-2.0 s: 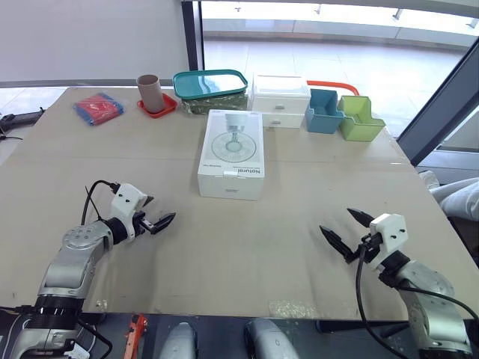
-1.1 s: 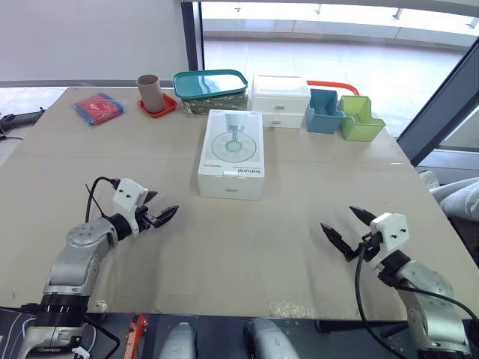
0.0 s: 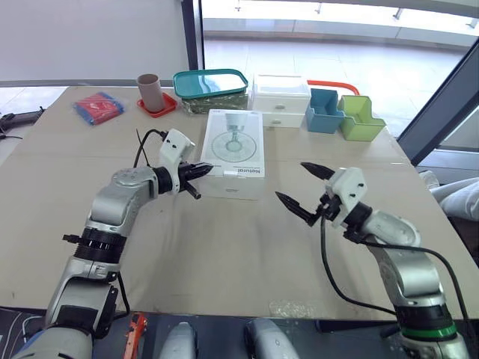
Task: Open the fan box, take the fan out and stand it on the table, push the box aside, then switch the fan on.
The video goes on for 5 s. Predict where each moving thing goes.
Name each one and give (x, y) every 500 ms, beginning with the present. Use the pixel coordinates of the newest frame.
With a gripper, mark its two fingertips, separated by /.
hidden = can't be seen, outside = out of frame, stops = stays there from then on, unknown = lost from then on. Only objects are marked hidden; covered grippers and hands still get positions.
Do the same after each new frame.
right gripper: (275, 191)/(300, 163) (239, 179)/(259, 150) (225, 182)/(241, 152) (226, 178)/(242, 148) (230, 166)/(248, 137) (230, 164)/(247, 134) (231, 163)/(248, 133) (235, 158)/(254, 128) (240, 152)/(260, 123) (240, 182)/(255, 150) (236, 204)/(247, 172)

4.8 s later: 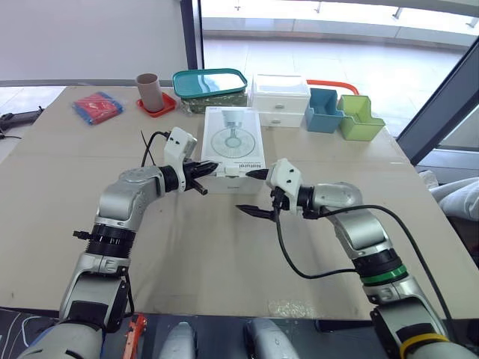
left gripper: (219, 165)/(216, 163) (219, 165)/(216, 163) (219, 165)/(216, 163) (219, 165)/(216, 163) (218, 164)/(215, 163) (217, 163)/(214, 162) (218, 164)/(215, 162) (219, 164)/(216, 162) (214, 159)/(211, 158) (209, 154)/(206, 153) (204, 137)/(201, 136)
right gripper: (235, 206)/(245, 174) (238, 200)/(249, 168) (240, 210)/(251, 180) (244, 215)/(257, 189) (250, 206)/(267, 186) (244, 206)/(261, 186) (240, 212)/(256, 190) (237, 219)/(253, 196) (234, 219)/(253, 195) (233, 217)/(253, 191) (239, 192)/(250, 180)

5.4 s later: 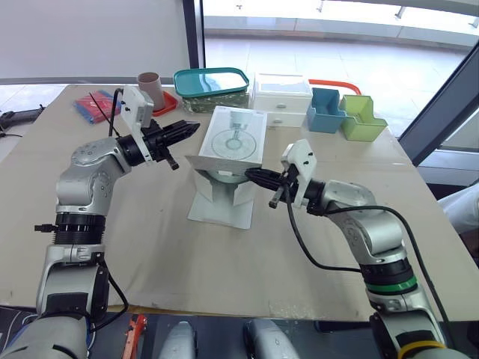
left gripper: (201, 124)/(198, 123) (206, 137)/(203, 135) (210, 149)/(207, 148) (211, 156)/(208, 155) (210, 156)/(207, 154) (210, 156)/(207, 155) (211, 156)/(208, 154) stops
right gripper: (245, 173)/(247, 171) (243, 165)/(246, 163) (242, 161)/(245, 158) (239, 168)/(242, 165) (237, 183)/(240, 180) (253, 188)/(256, 185) (261, 192)/(264, 189) (262, 187)/(265, 184) (262, 179)/(265, 176) (260, 179)/(263, 177) (269, 174)/(272, 172)

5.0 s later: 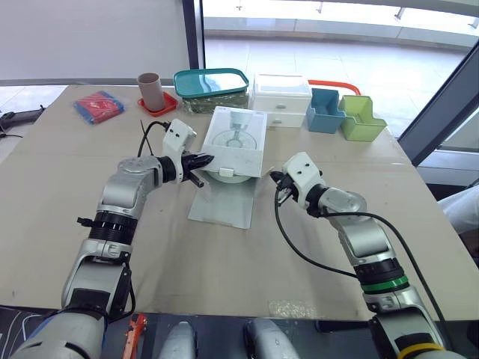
left gripper: (214, 156)/(211, 155) (215, 157)/(212, 156) (215, 157)/(212, 156) (219, 156)/(216, 154) (219, 171)/(216, 170) (204, 181)/(201, 179) (200, 173)/(197, 171) (197, 165)/(194, 164) (195, 162)/(192, 161) (193, 159)/(190, 159) (193, 165)/(191, 166)
right gripper: (269, 174)/(272, 172) (285, 162)/(288, 159) (252, 144)/(255, 142) (238, 166)/(241, 163) stops

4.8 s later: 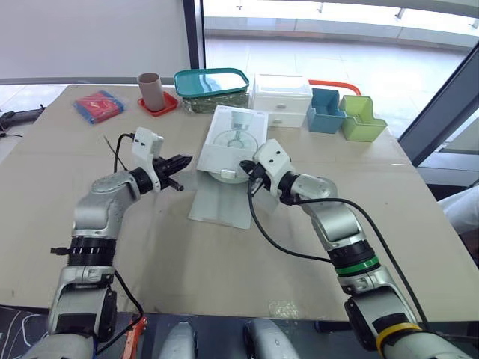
left gripper: (192, 157)/(189, 157) (201, 178)/(199, 180) (227, 195)/(225, 199) (226, 184)/(225, 190) (228, 182)/(226, 188) (227, 179)/(219, 194) (228, 178)/(219, 195) (230, 175)/(222, 193) (231, 174)/(224, 189) (231, 174)/(227, 185) (231, 175)/(228, 183)

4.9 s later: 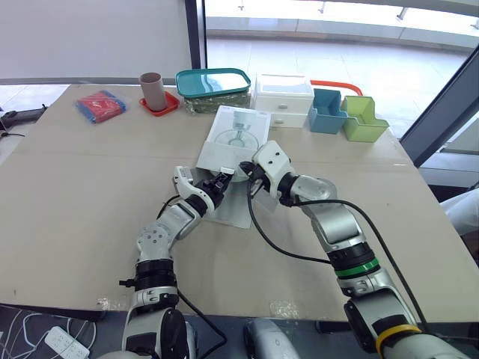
mint green desk fan: (234, 153) (234, 155) (231, 167) (229, 173) (229, 173) (229, 173) (228, 177) (222, 188) (218, 201) (214, 209) (210, 209)
left gripper: (231, 174)/(228, 182) (231, 176)/(228, 184) (223, 188)/(220, 196) (220, 193)/(217, 202) (209, 182)/(205, 197) (212, 180)/(206, 194) (215, 188)/(209, 199) (207, 202)/(202, 212) (201, 220)/(196, 230) (189, 235)/(183, 236) (167, 240)/(155, 222)

